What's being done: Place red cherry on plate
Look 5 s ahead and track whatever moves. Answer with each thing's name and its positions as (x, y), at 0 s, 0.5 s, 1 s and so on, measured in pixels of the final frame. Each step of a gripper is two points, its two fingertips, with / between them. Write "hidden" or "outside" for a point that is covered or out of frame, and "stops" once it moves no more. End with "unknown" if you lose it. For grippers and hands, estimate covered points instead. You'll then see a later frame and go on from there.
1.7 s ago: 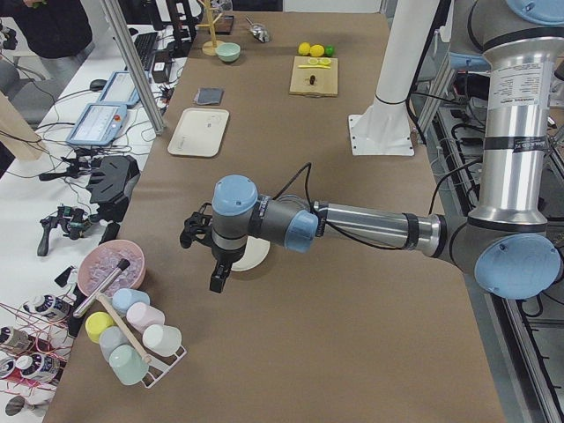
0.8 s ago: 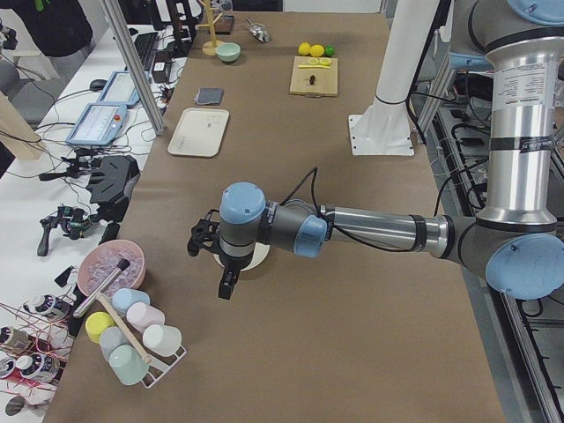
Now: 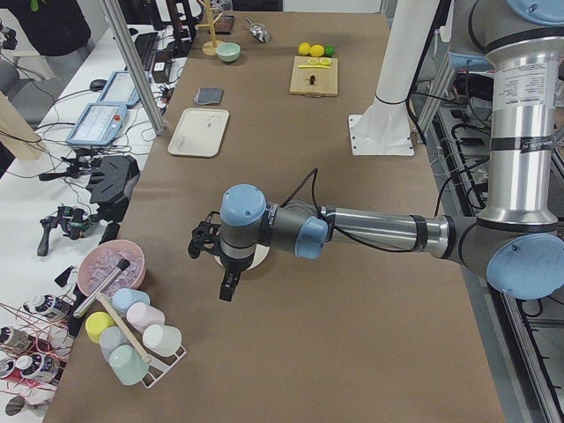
robot's left gripper: (228, 297)/(239, 267) (229, 298)/(239, 268) (229, 299)/(240, 269) (229, 299)/(240, 269) (229, 298)/(240, 268) (217, 277)/(232, 250) (216, 277)/(227, 253) (228, 275)/(238, 252) (231, 278)/(240, 257) (231, 277)/(237, 262) (232, 271)/(233, 267)

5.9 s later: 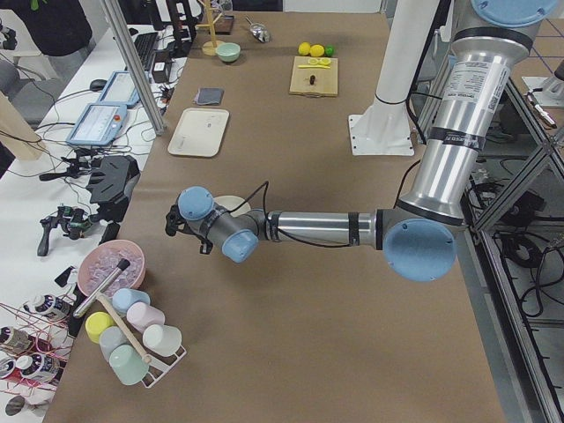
round cream plate: (225, 218) (230, 162) (253, 135) (269, 124) (275, 126) stops
robot's left gripper: (212, 240)/(212, 239) (221, 187)/(221, 186) (257, 147)/(257, 146) (275, 140)/(275, 139) (280, 143)/(280, 142) (279, 144)/(278, 142) (273, 151)/(271, 134) (251, 158)/(252, 140) (246, 163)/(249, 145) stops
robot's right gripper: outside outside outside (275, 0)/outside (270, 8)/(272, 3) (270, 30)/(273, 24) (279, 50)/(281, 45) (293, 69)/(293, 62) (304, 74)/(302, 67) (311, 82)/(308, 73) (311, 84)/(309, 76)

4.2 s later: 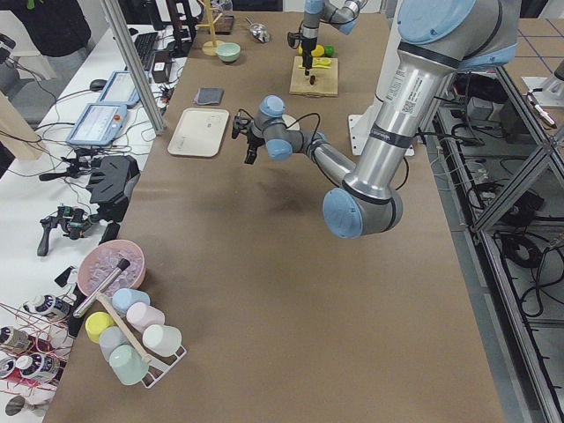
dark red cherry pair: (312, 79) (312, 79) (313, 78) (311, 79) (304, 86) (296, 94) (288, 105) (281, 121) (280, 130) stops
robot's left gripper: (246, 163)/(249, 146) (246, 163)/(249, 145) (246, 163)/(249, 145) (246, 163)/(249, 145) (246, 163)/(249, 145) (242, 165)/(244, 147) (218, 191)/(224, 173) (204, 239)/(212, 217) (193, 279)/(205, 253) (204, 293)/(214, 265) (214, 301)/(225, 270)
robot's right gripper: (307, 77)/(304, 69) (312, 83)/(309, 75) (310, 84)/(309, 78) (306, 79)/(306, 77) (301, 77)/(300, 76) (290, 88)/(290, 86) (281, 108)/(281, 105) (274, 125)/(274, 122) (273, 129)/(273, 124) (261, 112)/(263, 102) (257, 58)/(257, 48)

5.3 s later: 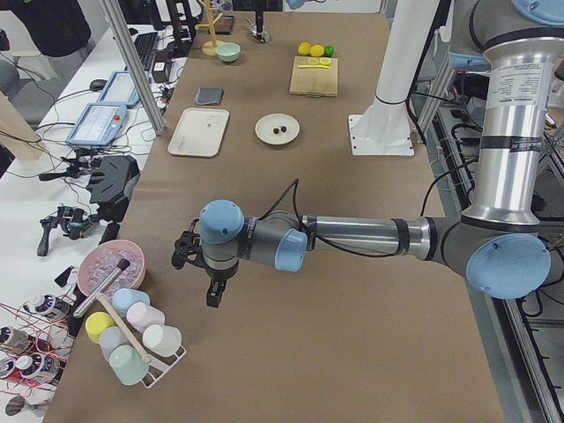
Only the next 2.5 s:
robot's right gripper: (261, 32)/(261, 23) (274, 9)/(273, 1) (281, 4)/outside stops

